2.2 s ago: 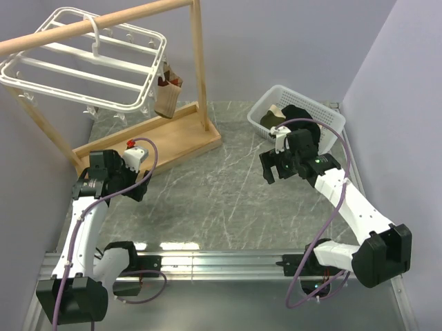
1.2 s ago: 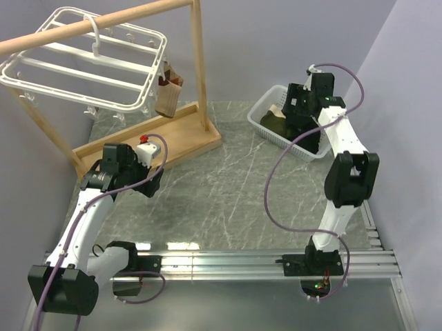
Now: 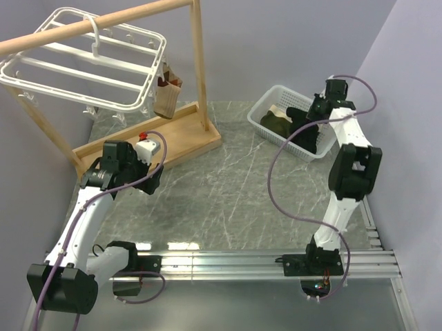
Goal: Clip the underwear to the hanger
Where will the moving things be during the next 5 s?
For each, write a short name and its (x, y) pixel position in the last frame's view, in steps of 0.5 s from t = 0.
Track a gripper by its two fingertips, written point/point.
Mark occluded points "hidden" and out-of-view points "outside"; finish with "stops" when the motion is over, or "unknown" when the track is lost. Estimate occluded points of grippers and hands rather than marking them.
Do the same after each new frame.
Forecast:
black underwear: (304, 128) (302, 117) (290, 138) (261, 182) (240, 215) (239, 217) (239, 217) (232, 209) (222, 199) (218, 200) (217, 200)
robot's left gripper: (138, 172)/(158, 184) (141, 167)/(161, 179) (146, 162)/(165, 176) (152, 163)/(169, 178) (156, 168)/(171, 182) (184, 180)/(194, 196) (199, 199)/(208, 209) (209, 198)/(209, 198) (205, 196)/(205, 196) (196, 204)/(196, 204) (195, 204)/(195, 204)
robot's right gripper: (308, 119)/(308, 119) (312, 100)/(312, 100) (296, 114)/(296, 114) (249, 177)/(249, 177) (223, 227)/(230, 211) (258, 187)/(269, 180) (267, 198)/(278, 194) (266, 199)/(273, 196) (266, 185)/(275, 183) (255, 183)/(263, 184) (246, 179)/(253, 181)

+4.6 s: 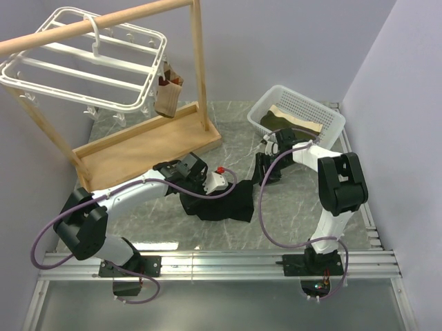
black underwear: (218, 200) (217, 200) (217, 200) (218, 198) (232, 175) (237, 189) (236, 199) (235, 199) (235, 199) (232, 198) (228, 200)
robot's left gripper: (196, 204)/(196, 204) (196, 204)/(196, 204) (197, 201)/(197, 201) (198, 198)/(198, 198) (193, 158)/(193, 158) (187, 180)/(187, 180) (193, 170)/(202, 181) (187, 177)/(196, 186) (194, 171)/(204, 179) (195, 178)/(195, 178) (186, 187)/(186, 187)
robot's right gripper: (252, 183)/(260, 185) (248, 178)/(255, 180) (238, 181)/(245, 183) (244, 183)/(244, 183) (272, 148)/(272, 148) (279, 170)/(279, 170) (270, 169)/(280, 170) (253, 187)/(258, 184) (270, 172)/(278, 170) (279, 192)/(282, 191) (272, 201)/(275, 200)

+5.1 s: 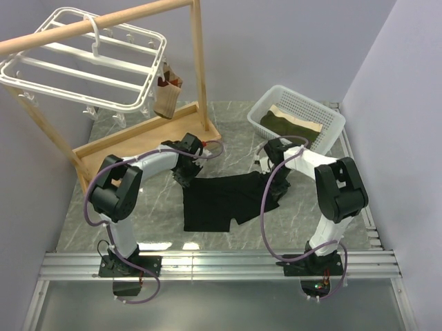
robot's left gripper: (186, 187)/(186, 187) (179, 183)/(191, 194) (181, 157)/(195, 178) (121, 150)/(145, 155) (79, 143)/(102, 132) (81, 113)/(96, 109) (88, 109)/(96, 108) (90, 111)/(98, 111) (73, 114)/(86, 112) (85, 113)/(98, 114) (76, 113)/(90, 113)
robot's right gripper: (272, 203)/(275, 202) (276, 211)/(279, 210) (253, 147)/(271, 139) (234, 112)/(252, 105) (196, 117)/(212, 98) (165, 141)/(178, 123) (154, 154)/(166, 136) (141, 152)/(151, 133) (140, 154)/(150, 135) stops

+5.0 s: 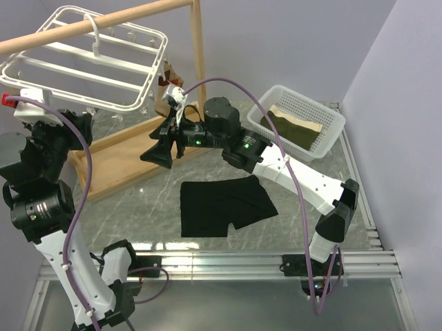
white clip hanger: (88, 61) (88, 61) (88, 60) (87, 60) (84, 60) (78, 63) stops
beige underwear: (168, 92) (168, 92) (169, 90) (168, 88) (164, 86) (153, 85) (159, 83) (148, 83) stops
robot's left gripper: (74, 113)/(89, 113) (83, 109)/(95, 109) (95, 108)/(99, 108) (103, 115)/(107, 115) (106, 118)/(109, 117) (107, 120)/(110, 120) (106, 121)/(111, 120) (98, 123)/(109, 121) (106, 114)/(116, 114) (108, 109)/(114, 110) (114, 108)/(117, 109)
robot's right gripper: (140, 156)/(149, 136) (140, 157)/(149, 137) (138, 159)/(147, 140) (115, 148)/(123, 130) (111, 139)/(121, 123) (108, 132)/(118, 117) (109, 125)/(109, 125) (116, 120)/(116, 120) stops

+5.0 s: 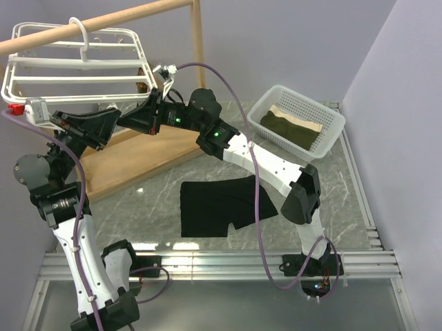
beige underwear: (146, 85) (144, 82) (141, 75) (143, 75) (155, 76) (137, 68) (145, 70) (150, 75) (138, 77) (150, 81) (146, 79)
robot's left gripper: (114, 108)/(117, 109) (118, 110)/(118, 110) (108, 112)/(115, 111) (96, 108)/(105, 107) (104, 105)/(111, 105) (113, 108)/(116, 108) (114, 107)/(116, 108) (116, 109)/(119, 110) (113, 110)/(115, 110) (114, 109)/(116, 109) (119, 106)/(119, 106)
robot's right gripper: (117, 122)/(117, 121) (116, 122)/(120, 118) (120, 117)/(125, 112) (122, 118)/(128, 111) (120, 120)/(127, 111) (116, 118)/(124, 108) (117, 116)/(123, 109) (118, 117)/(120, 114) stops

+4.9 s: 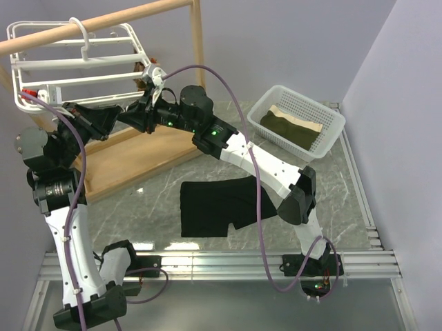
white clip hanger: (81, 66) (88, 62) (86, 63) (94, 63) (87, 65) (81, 66) (82, 66) stops
beige underwear: (146, 81) (144, 69) (144, 72) (166, 68) (135, 69) (136, 79) (144, 81) (153, 82) (145, 79) (153, 84) (151, 83)
robot's left gripper: (119, 106)/(119, 106) (121, 108)/(121, 108) (120, 108)/(120, 108) (116, 117)/(130, 115) (117, 109)/(127, 108) (116, 104)/(125, 102) stops
robot's right gripper: (116, 118)/(118, 115) (117, 133)/(121, 126) (118, 125)/(119, 122) (117, 124)/(119, 121) (116, 124)/(118, 121) (115, 124)/(116, 121) (114, 124)/(116, 120) (112, 125)/(117, 116) (129, 141)/(136, 129) (122, 114)/(130, 101) (120, 119)/(126, 108)

